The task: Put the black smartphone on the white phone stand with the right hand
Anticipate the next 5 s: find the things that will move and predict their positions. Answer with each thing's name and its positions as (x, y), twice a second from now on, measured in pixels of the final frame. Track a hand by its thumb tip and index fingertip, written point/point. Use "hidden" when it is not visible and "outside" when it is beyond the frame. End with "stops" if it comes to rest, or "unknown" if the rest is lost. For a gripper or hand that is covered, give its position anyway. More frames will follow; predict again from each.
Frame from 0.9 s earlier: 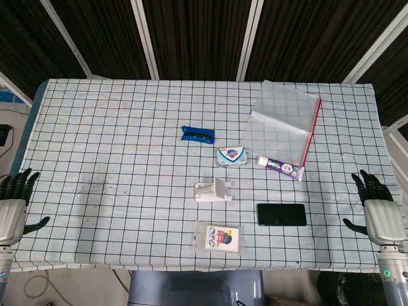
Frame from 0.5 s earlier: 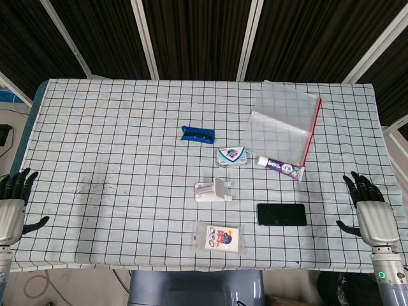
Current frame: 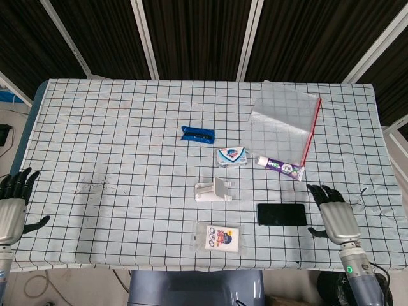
black smartphone: (282, 214) (282, 214) (282, 214) (282, 214) (282, 214) (282, 214) (282, 213) (279, 204) (263, 185) (238, 177) (225, 178)
right robot hand: (309, 228)/(307, 185) (285, 229)/(282, 196) (281, 229)/(279, 197) (279, 229)/(276, 199) (277, 227)/(276, 202) (277, 226)/(276, 202) (278, 224)/(277, 200) (275, 216)/(277, 191) (259, 199)/(263, 174) (237, 191)/(238, 168) (225, 193)/(226, 170)

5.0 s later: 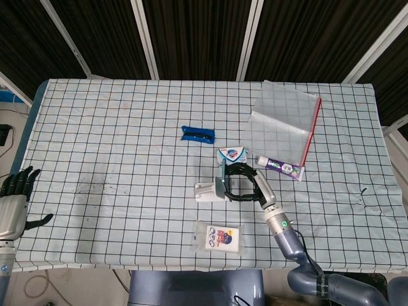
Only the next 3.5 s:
black smartphone: (225, 178) (224, 175) (223, 175) (224, 178) (224, 180) (223, 183) (219, 185) (219, 185)
right robot hand: (225, 193)/(226, 170) (224, 188)/(224, 167) (223, 189)/(224, 168) (223, 191)/(224, 170) (222, 193)/(223, 172) (221, 196)/(225, 171) (222, 201)/(232, 161) (230, 207)/(240, 166)

